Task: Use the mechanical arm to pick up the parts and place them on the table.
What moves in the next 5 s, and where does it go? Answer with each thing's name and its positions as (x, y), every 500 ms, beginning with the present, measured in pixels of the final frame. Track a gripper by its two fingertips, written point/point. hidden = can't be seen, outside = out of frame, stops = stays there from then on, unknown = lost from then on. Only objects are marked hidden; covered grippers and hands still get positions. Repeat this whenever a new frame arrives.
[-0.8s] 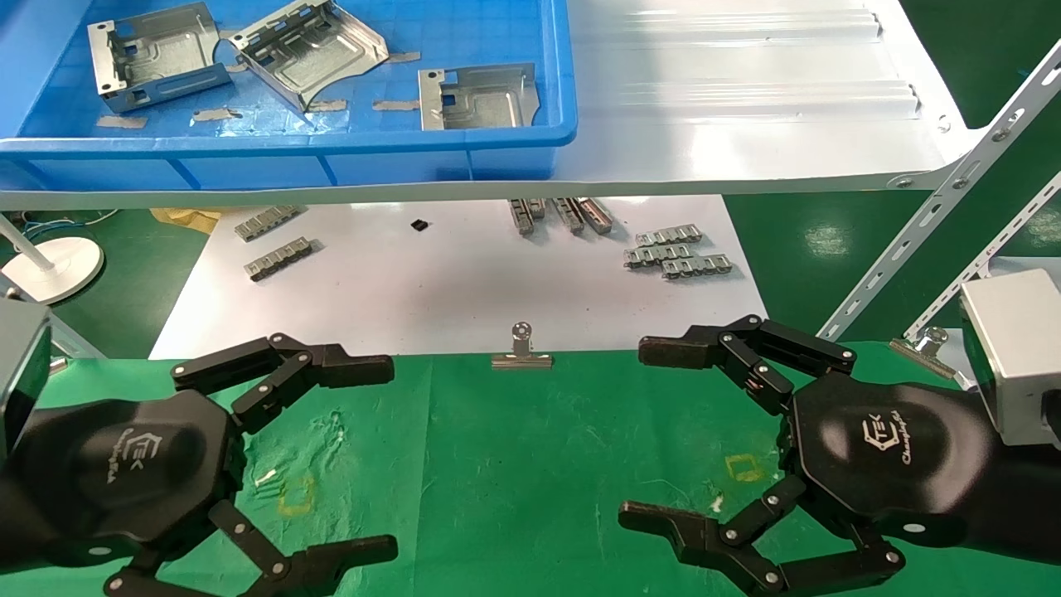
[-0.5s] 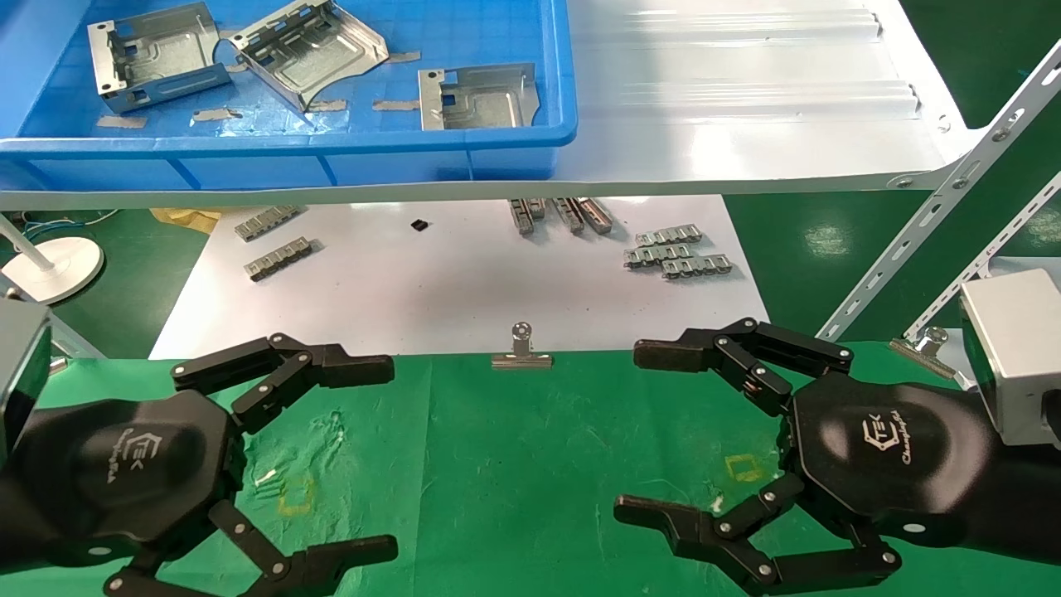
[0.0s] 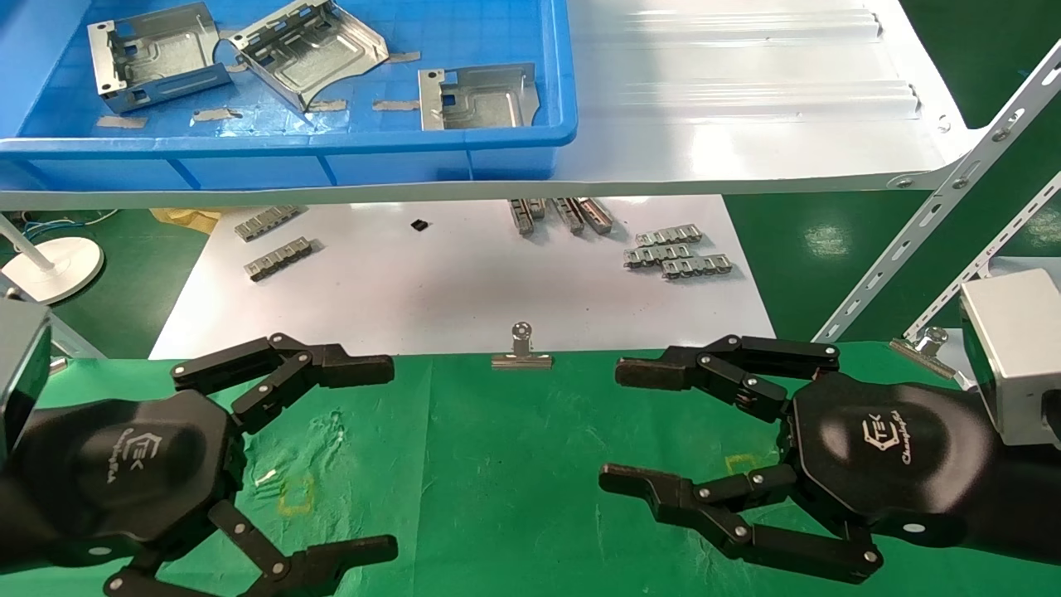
silver metal bracket: (310, 51) (310, 51) (310, 51) (310, 51) (310, 51) (310, 52) (311, 52) (313, 49) (322, 26) (327, 53) (314, 240)
robot's left gripper: (392, 525)/(388, 377) (392, 525)/(388, 377) (392, 525)/(388, 377) (392, 442)/(381, 297) (408, 67)/outside (349, 7)/outside (334, 30)/outside (326, 22)/outside outside outside (364, 120)/(360, 106)
robot's right gripper: (614, 486)/(621, 369) (603, 446)/(606, 399) (602, 427)/(603, 416) (602, 426)/(602, 418) (602, 426)/(602, 418) (602, 426)/(602, 418) (602, 430)/(603, 414) (604, 455)/(609, 392) (618, 495)/(625, 364) (630, 514)/(637, 352) (631, 516)/(638, 351)

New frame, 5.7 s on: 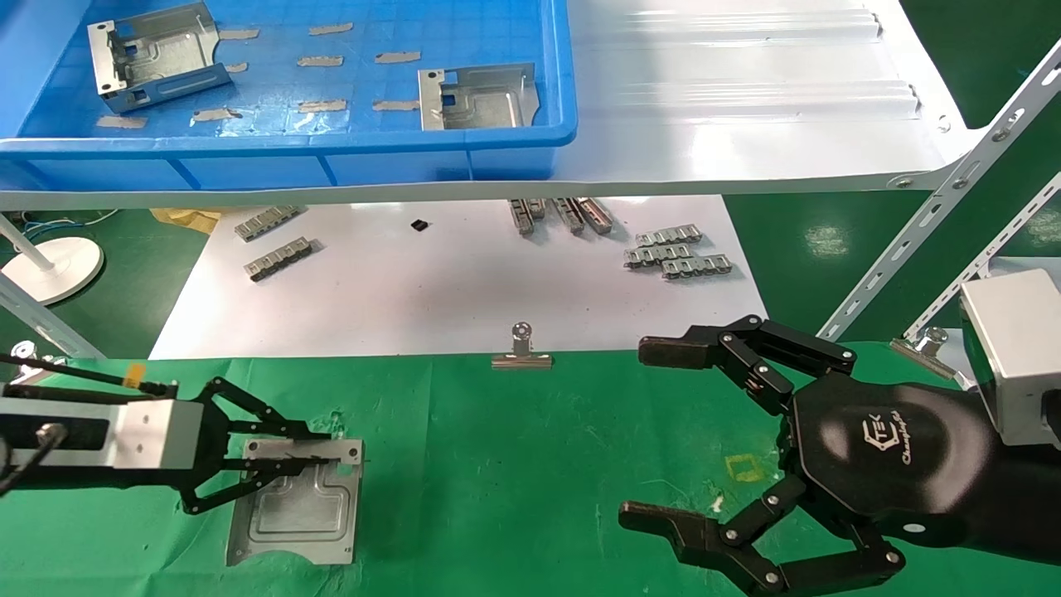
robot's left gripper: (321, 418)/(322, 407) (314, 429)/(316, 413) (308, 419)/(305, 381) (311, 432)/(304, 362) (339, 429)/(327, 343) (364, 432)/(350, 336) (382, 462)/(371, 346) (392, 531)/(389, 381) stops

